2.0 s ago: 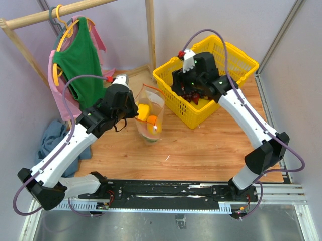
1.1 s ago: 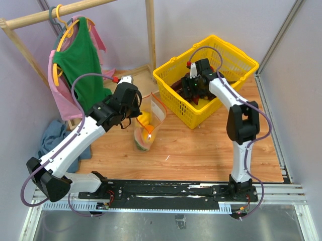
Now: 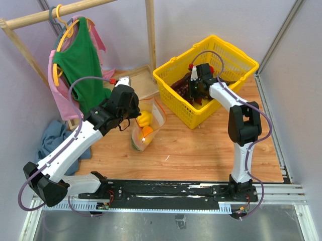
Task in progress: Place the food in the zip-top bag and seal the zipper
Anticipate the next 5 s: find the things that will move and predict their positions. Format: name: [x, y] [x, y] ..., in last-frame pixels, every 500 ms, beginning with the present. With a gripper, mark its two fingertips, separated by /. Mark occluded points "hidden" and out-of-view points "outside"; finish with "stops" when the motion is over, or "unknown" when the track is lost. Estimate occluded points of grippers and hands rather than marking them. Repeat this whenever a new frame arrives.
clear zip-top bag with orange zipper: [148, 123] [148, 122] [150, 121] [153, 119] [152, 121] [151, 122] [151, 124] [151, 127] [151, 127] [152, 126] [154, 125]
red grape bunch: [186, 92] [191, 87] [194, 80] [174, 84] [165, 96] [156, 109] [152, 117] [148, 127] stops
robot's left gripper: [138, 109]/[138, 109] [139, 108]/[139, 108] [141, 106]/[141, 106] [143, 105]/[143, 105] [144, 105]/[144, 105] [145, 107]/[145, 107] [145, 107]/[145, 107] [143, 110]/[143, 110] [140, 112]/[140, 112] [138, 116]/[138, 116] [139, 116]/[139, 116]
robot's right gripper: [188, 97]/[189, 97] [193, 84]/[194, 84] [196, 79]/[197, 79] [175, 84]/[176, 84] [162, 108]/[162, 108] [158, 108]/[159, 108] [151, 116]/[157, 113] [159, 112]/[168, 107] [162, 122]/[166, 120] [162, 110]/[162, 110] [162, 110]/[165, 108]

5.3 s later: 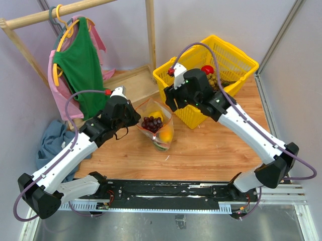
clear zip-top bag with orange zipper: [156, 125] [155, 125] [153, 126] [149, 129] stops
yellow plastic basket: [205, 80] [207, 82] [209, 83] [212, 85] stops
red grape bunch: [151, 126] [150, 127] [149, 128] [142, 131] stops
red grape bunch: hidden hidden hidden [221, 99] [221, 99] [221, 100] [217, 104] [214, 107] [212, 105] [211, 97] [211, 85]
dark purple plum: hidden hidden hidden [206, 105] [206, 105] [206, 106] [204, 107] [202, 109] [200, 109] [196, 108] [192, 106]
robot's right gripper: [167, 102]/[177, 95] [190, 87]/[204, 83] [197, 96]/[211, 94] [210, 100]/[225, 99] [211, 89]/[228, 87] [208, 98]/[223, 96] [202, 101]/[213, 99] [207, 105]/[214, 103] [209, 105]/[210, 105] [212, 91]/[213, 91] [213, 83]/[214, 83]

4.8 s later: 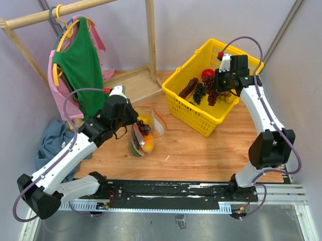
clear zip-top bag with orange zipper: [147, 130] [147, 130] [147, 130] [147, 130] [146, 131] [147, 132] [147, 133] [150, 131] [153, 128] stops
red grape bunch: [140, 133] [140, 133] [140, 133] [140, 133] [140, 134] [140, 136] [140, 138] [146, 137] [156, 135] [162, 134] [158, 138]
red grape bunch: [211, 90] [211, 79] [192, 92] [170, 107] [152, 123] [152, 126] [151, 129] [152, 129] [153, 127] [155, 126] [150, 128]
robot's left gripper: [137, 113]/[137, 113] [138, 114]/[138, 114] [139, 114]/[139, 114] [140, 114]/[140, 114] [140, 114]/[140, 114] [140, 115]/[140, 115] [140, 115]/[140, 115] [140, 116]/[140, 116] [139, 117]/[139, 117] [142, 122]/[142, 122] [140, 120]/[140, 120]
robot's right gripper: [213, 88]/[213, 88] [211, 77]/[212, 77] [196, 81]/[197, 81] [167, 103]/[168, 102] [154, 124]/[155, 124] [150, 128]/[154, 126] [156, 123]/[166, 118] [162, 129]/[168, 126] [161, 119]/[162, 119] [162, 115]/[163, 114] [168, 110]/[168, 110]

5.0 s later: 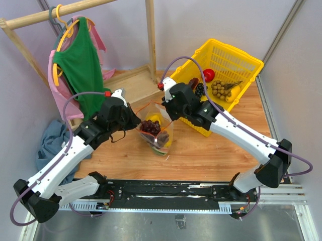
clear zip-top bag with orange zipper: [155, 128] [151, 128] [138, 133] [142, 134] stops
red grape bunch: [158, 138] [151, 138] [131, 141] [134, 141] stops
red grape bunch: [150, 128] [146, 127] [138, 132] [142, 132] [144, 132] [145, 132] stops
black grape bunch: [199, 93] [199, 93] [199, 93] hidden [199, 93] [199, 93] [202, 90] [207, 82] [204, 84] [184, 100] [162, 121]
robot's right gripper: [167, 110]/[168, 110] [166, 112]/[167, 111] [168, 109]/[174, 104] [193, 85]/[205, 82] [199, 90]/[210, 90] [195, 97]/[205, 97] [200, 95]/[201, 95] [207, 84]/[208, 84] [200, 87]/[201, 87] [178, 107]/[179, 106] [159, 128]/[159, 127]

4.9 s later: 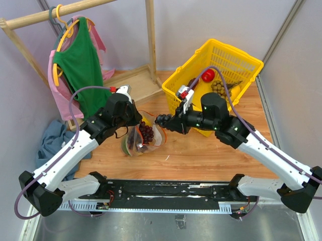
clear zip-top bag with orange zipper: [144, 134] [144, 135] [145, 136] [146, 136] [148, 135] [155, 131] [159, 128] [158, 128] [156, 128] [155, 129] [155, 131]
red grape bunch: [135, 141] [137, 142] [138, 143] [139, 144] [143, 144] [156, 142] [165, 140] [162, 140] [159, 140] [157, 141] [156, 143]
red grape bunch: [146, 133] [149, 134] [150, 135] [152, 135] [154, 134] [157, 132] [159, 129] [157, 128] [155, 127] [155, 128] [155, 130]
black grape bunch: [164, 120] [156, 122] [151, 123] [151, 127] [152, 128] [155, 124] [154, 123] [152, 121] [149, 120] stops
robot's left gripper: [141, 116]/[141, 116] [143, 117]/[143, 117] [146, 119]/[146, 119] [146, 120]/[146, 120] [144, 120]/[144, 120] [144, 120]/[144, 120] [147, 122]/[147, 122] [143, 121]/[143, 121] [140, 120]/[140, 120] stops
robot's right gripper: [165, 124]/[166, 123] [150, 129]/[151, 128] [147, 122]/[149, 120] [151, 127]/[159, 119] [162, 132]/[169, 126] [164, 123]/[165, 123] [164, 114]/[164, 113] [166, 108]/[167, 108] [164, 111]/[167, 109] [169, 101]/[180, 94] [190, 91]/[204, 86]

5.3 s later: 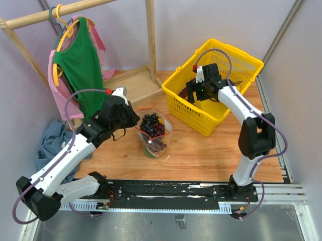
dark purple plum: [192, 106] hidden hidden hidden hidden hidden [171, 108] [158, 124] [159, 128] stops
robot's right gripper: [188, 101]/[201, 97] [186, 110]/[195, 107] [186, 108]/[195, 106] [188, 109]/[193, 107] [195, 95]/[202, 93] [194, 92]/[202, 88] [164, 117]/[169, 110] [156, 133]/[160, 126] [159, 132]/[167, 120] [168, 130]/[180, 121] [169, 126]/[169, 125]

